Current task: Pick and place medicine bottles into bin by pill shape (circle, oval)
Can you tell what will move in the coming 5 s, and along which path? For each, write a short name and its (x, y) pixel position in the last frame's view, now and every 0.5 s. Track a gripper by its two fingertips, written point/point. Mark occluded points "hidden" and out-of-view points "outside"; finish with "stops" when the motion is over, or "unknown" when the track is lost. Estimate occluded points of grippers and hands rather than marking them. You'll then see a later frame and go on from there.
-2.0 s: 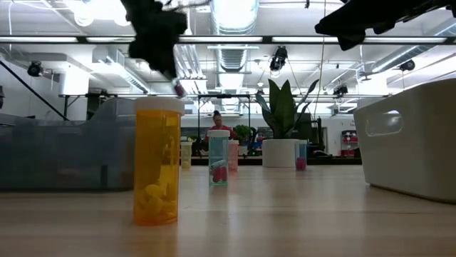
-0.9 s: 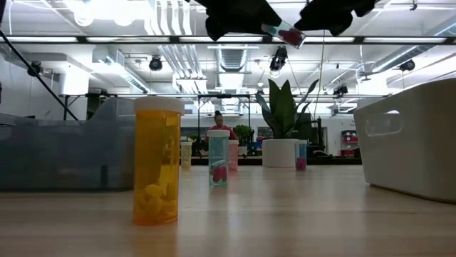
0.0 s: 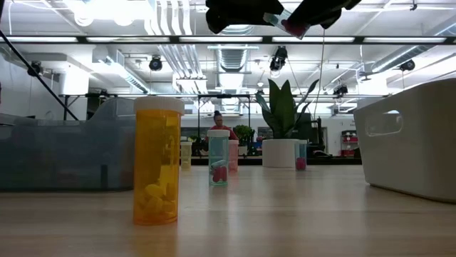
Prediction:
teal bottle with red pills: (287, 23) (330, 44) (416, 58) hidden hidden hidden hidden hidden hidden hidden hidden
robot's left gripper: (272, 20)/(276, 11) outside outside outside outside outside outside outside (232, 4)/outside outside (149, 33)/outside
robot's right gripper: (287, 25)/(286, 28) (331, 55)/(327, 60) (455, 65)/(438, 73) outside outside outside outside outside/(455, 104) (391, 59)/(373, 62) (350, 20)/(335, 25) (350, 18)/(336, 26)

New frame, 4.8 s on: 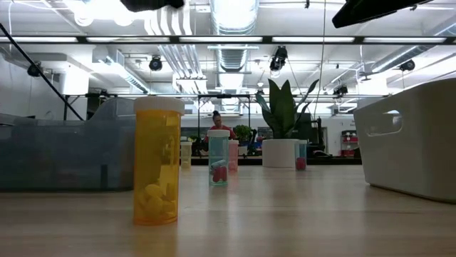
orange pill bottle: (157, 161) (157, 161) (157, 161) (157, 161) (157, 161) (157, 161) (157, 161) (153, 161) (138, 161) (138, 160) (142, 160)
robot's left gripper: (170, 2)/outside (155, 31)/outside (175, 51)/(151, 20) (179, 83)/(157, 65) (176, 101)/(156, 92) (178, 120)/(159, 117) (178, 96)/(166, 88) (174, 95)/(165, 88) (176, 99)/(158, 88) (166, 66)/(140, 43) (155, 101)/(129, 92)

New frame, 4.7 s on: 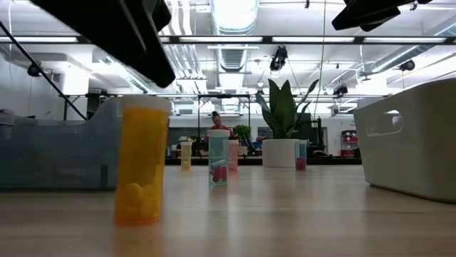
orange pill bottle: (142, 160) (142, 160) (142, 161) (142, 159) (118, 30) (81, 51) (85, 117) (85, 150) (85, 156) stops
robot's left gripper: (163, 73)/(136, 54) (157, 107)/(131, 98) (159, 102)/(141, 95) (160, 97)/(144, 90) outside (95, 32)/(85, 24) (92, 105)/(87, 103) (94, 123)/(89, 123) (94, 125)/(87, 125) (95, 94)/(85, 88) outside

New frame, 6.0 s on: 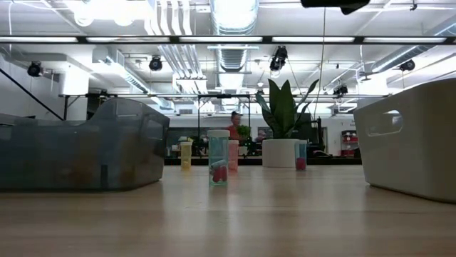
robot's right gripper: outside/(302, 4) (278, 0)/(276, 5) outside/(248, 1) (237, 0)/(239, 5) (217, 13)/(220, 17) (197, 54)/(200, 56) (189, 96)/(193, 97) (187, 128)/(191, 127) (186, 133)/(190, 133) (184, 141)/(189, 140) (184, 144)/(188, 143)

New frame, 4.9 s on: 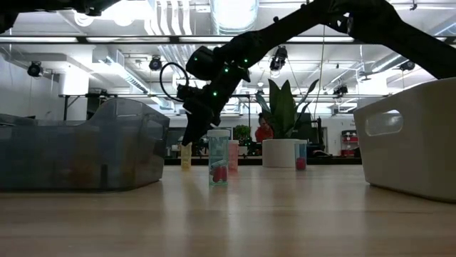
yellow pill bottle: (186, 156) (186, 153) (185, 151) (179, 138) (165, 109) (143, 80) (114, 59) (101, 92) (101, 117) (102, 133) (102, 148)
robot's right gripper: (184, 142)/(188, 141) (183, 148)/(187, 147) (184, 147)/(186, 147) (181, 123)/(184, 123) (167, 97)/(169, 99) (141, 64)/(144, 69) (114, 45)/(119, 53) (101, 74)/(108, 81) (100, 99)/(106, 103) (102, 136)/(108, 137) (98, 129)/(107, 131)

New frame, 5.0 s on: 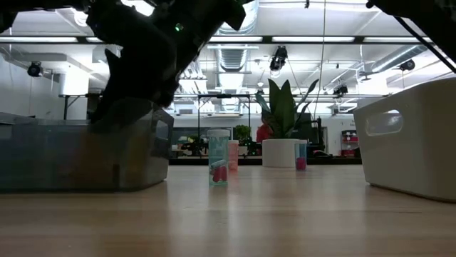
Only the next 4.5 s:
yellow pill bottle: (102, 148) (103, 161) (103, 166) stops
robot's right gripper: (98, 129)/(107, 131) (125, 82)/(131, 90) (172, 49)/(173, 60) (218, 57)/(217, 66) (276, 77)/(280, 80) (300, 113)/(311, 113) (290, 126)/(302, 127) (288, 131)/(305, 133) (289, 149)/(305, 148) (292, 147)/(300, 147)

